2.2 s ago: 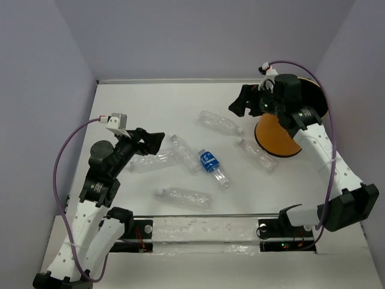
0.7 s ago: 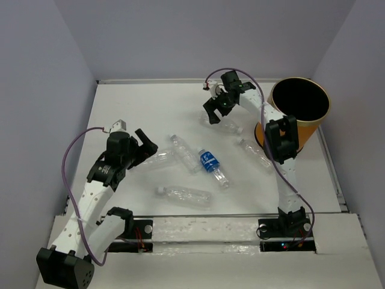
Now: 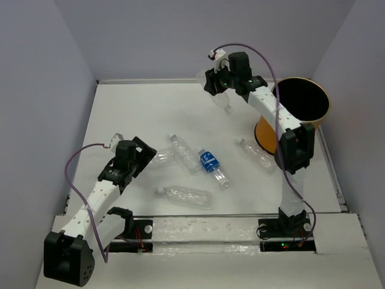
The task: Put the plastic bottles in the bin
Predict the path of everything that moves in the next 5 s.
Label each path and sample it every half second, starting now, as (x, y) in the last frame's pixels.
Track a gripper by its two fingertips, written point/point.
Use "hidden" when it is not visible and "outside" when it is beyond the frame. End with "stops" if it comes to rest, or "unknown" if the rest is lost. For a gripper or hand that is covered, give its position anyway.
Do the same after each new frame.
clear bottle: (214, 91) (325, 52) (301, 103) (294, 112) (294, 114) (294, 114) (294, 114) hidden hidden (294, 114) hidden
clear bottle: (152, 161) (150, 159) (149, 163) (149, 162) (154, 148) (177, 126) (189, 126) (211, 109) (264, 84) (308, 90) (298, 111)
robot's left gripper: (142, 164)/(155, 150) (141, 163)/(152, 149) (138, 165)/(149, 151) (140, 160)/(149, 150) (139, 138)/(148, 130) (178, 119)/(189, 115) (185, 117)/(196, 114) (180, 118)/(195, 114) (151, 125)/(168, 122) (145, 139)/(165, 139) (138, 137)/(158, 135)
robot's right gripper: (205, 89)/(212, 84) (320, 38)/(334, 43) (305, 73)/(323, 84) (223, 95)/(238, 92) (206, 126)/(218, 120) (191, 143)/(198, 135) (188, 138)/(195, 133) (185, 136)/(188, 134) (258, 81)/(266, 83) (303, 83)/(321, 95) (249, 84)/(270, 85)

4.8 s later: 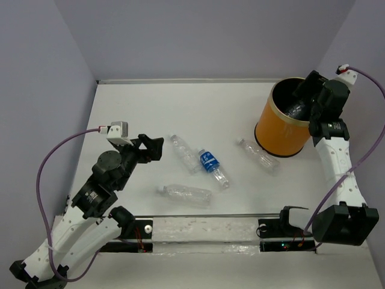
clear bottle with blue-topped cap: (186, 154) (186, 154) (186, 154) (182, 153) (270, 86) (285, 91) (282, 105) (282, 108) stops
bottle with blue label: (214, 168) (214, 168) (214, 168) (218, 166) (220, 165) (212, 168) (209, 170) (208, 169) (208, 161) (201, 154) (203, 148)
clear bottle with blue-topped cap: (258, 155) (258, 155) hidden hidden (258, 155) (258, 155) (258, 155) (258, 155) (258, 155) (249, 150) (292, 86)
robot's left gripper: (142, 138)/(163, 138) (133, 136)/(153, 133) (131, 135)/(151, 130) (132, 134)/(152, 130) (139, 134)/(158, 131) (177, 150)/(194, 146) (199, 153)/(217, 152) (199, 155)/(214, 155) (201, 144)/(215, 143) (189, 137)/(203, 134) (190, 130)/(204, 128)
robot's right gripper: (301, 84)/(321, 94) (187, 124)/(204, 116) (175, 147)/(189, 138) (169, 146)/(175, 141) (239, 61)/(249, 61) (313, 69)/(333, 81) (249, 100)/(268, 100) (235, 147)/(254, 146) (243, 148)/(263, 146) (240, 150)/(251, 147) (268, 71)/(286, 72)

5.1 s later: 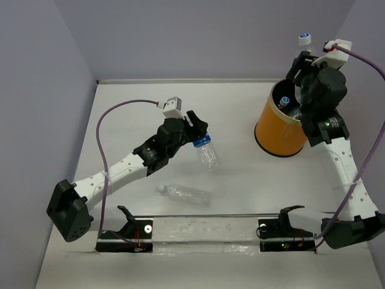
bottle with blue label: (204, 146) (232, 105) (273, 79) (284, 89) (290, 109) stops
clear bottle with blue-topped cap: (304, 69) (309, 78) (323, 82) hidden hidden hidden hidden hidden hidden hidden hidden
clear bottle: (185, 195) (185, 195) (185, 195) (185, 195) (185, 195) (185, 195) (184, 188) (182, 177) (181, 166) (242, 121) (310, 86)
robot's left gripper: (193, 126)/(207, 123) (218, 82)/(234, 79) (255, 59)/(271, 54) (269, 63)/(285, 60) (267, 82)/(289, 86) (162, 49)/(185, 41) (128, 127)/(151, 121) (114, 138)/(135, 129) (118, 137)/(139, 130) stops
robot's right gripper: (292, 58)/(311, 62) (296, 72)/(316, 81) (308, 105)/(308, 105) (298, 100)/(298, 100) (302, 87)/(307, 89) (232, 110)/(246, 105) (187, 169)/(199, 157) (171, 198)/(180, 183) (172, 173)/(178, 167) (307, 52)/(320, 57) (313, 77)/(325, 81)

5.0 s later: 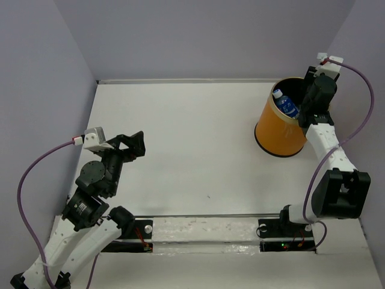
clear bottle: (298, 113) (298, 113) (300, 114) (301, 114) (259, 108) (244, 108) stops
clear bottle with blue-topped cap: hidden hidden hidden hidden (237, 105) (224, 110) stops
bottle with blue label: (289, 109) (289, 110) (289, 111) (289, 112) (253, 114) (240, 119) stops
clear bottle with blue-topped cap: hidden hidden hidden hidden (312, 99) hidden hidden hidden (312, 99) (313, 96) (315, 90)
clear bottle: (314, 84) (312, 83) (302, 93) (295, 99) (252, 98) (240, 102) stops
orange bin: (292, 117) (292, 117) (292, 117) (290, 116) (252, 114) (239, 116) stops
robot's left gripper: (120, 135)/(141, 131) (121, 135)/(142, 131) (120, 135)/(140, 132) (119, 136)/(139, 133) (120, 135)/(141, 133) (123, 135)/(144, 132) (124, 135)/(145, 132) (127, 134)/(148, 131) (127, 134)/(149, 130) stops
robot's right gripper: (313, 75)/(325, 78) (301, 76)/(324, 82) (325, 90)/(339, 99) (324, 109)/(326, 110) (282, 98)/(284, 100) (280, 81)/(293, 86) (304, 90)/(317, 94) (303, 101)/(321, 101) (307, 98)/(322, 96) (311, 97)/(322, 96) (315, 91)/(328, 94)

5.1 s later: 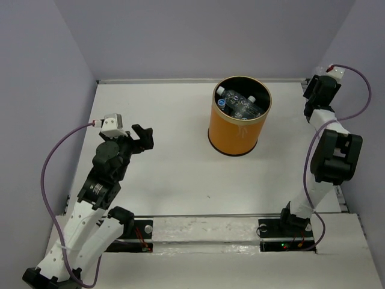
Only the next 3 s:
clear bottle with blue-topped cap: (315, 89) (289, 90) (255, 80) (243, 79) (247, 84) (249, 87) (249, 87)
robot's left gripper: (129, 131)/(150, 128) (130, 131)/(150, 128) (129, 131)/(150, 128) (129, 131)/(150, 128) (129, 131)/(150, 128) (125, 130)/(146, 128) (122, 125)/(142, 126)
robot's right gripper: (313, 90)/(325, 95) (299, 75)/(310, 80) (256, 74)/(266, 75) (245, 84)/(256, 81) (243, 90)/(259, 85) (249, 93)/(268, 86) (308, 122)/(329, 115)

